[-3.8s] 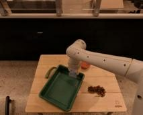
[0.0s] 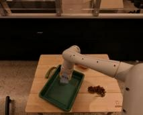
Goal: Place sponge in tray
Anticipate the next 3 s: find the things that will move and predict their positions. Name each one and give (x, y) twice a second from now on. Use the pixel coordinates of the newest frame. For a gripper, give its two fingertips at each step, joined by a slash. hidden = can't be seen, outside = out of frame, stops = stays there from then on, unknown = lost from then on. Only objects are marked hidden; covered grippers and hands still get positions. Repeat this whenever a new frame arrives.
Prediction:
blue-gray sponge: (65, 79) (64, 81) (63, 86) (63, 88) (62, 89) stops
robot's right gripper: (64, 78)/(62, 77) (63, 79)/(62, 79) (62, 84)/(61, 84) (61, 88)/(60, 87) (65, 89)/(55, 87) (68, 89)/(53, 85) (68, 88)/(53, 84)

